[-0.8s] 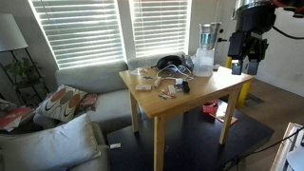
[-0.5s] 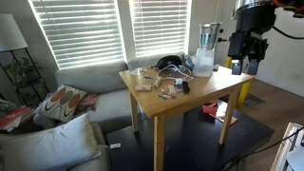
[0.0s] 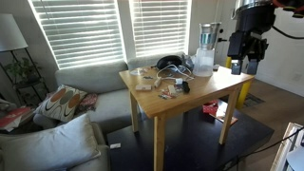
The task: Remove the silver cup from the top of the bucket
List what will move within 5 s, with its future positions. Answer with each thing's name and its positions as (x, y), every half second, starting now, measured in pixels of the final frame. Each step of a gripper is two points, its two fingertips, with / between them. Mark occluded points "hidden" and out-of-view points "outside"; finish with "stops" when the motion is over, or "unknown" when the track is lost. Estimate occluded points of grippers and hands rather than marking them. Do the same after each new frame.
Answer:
silver cup: (209, 36) (209, 36) (209, 36) (209, 36) (209, 36) (209, 36) (209, 35) (210, 34) (203, 30) (194, 27) (190, 30)
gripper: (251, 74)/(236, 75) (241, 41)/(229, 44) (228, 2)/(216, 5) outside (220, 6)/(209, 9) (215, 21)/(205, 24) (210, 31)/(206, 33) (207, 31)/(207, 31) (201, 25)/(201, 25) (188, 24)/(187, 24) (187, 25)/(187, 26)

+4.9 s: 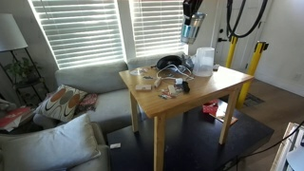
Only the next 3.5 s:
silver cup: (192, 28) (176, 45) (162, 60) (156, 63) (151, 65) (148, 67) stops
gripper: (188, 24)/(187, 24) (173, 42)/(173, 43) (158, 58)/(157, 59) (149, 61)/(149, 61) (148, 64)/(148, 64) (147, 60)/(146, 64) (157, 34)/(151, 41) (190, 13)/(180, 19)

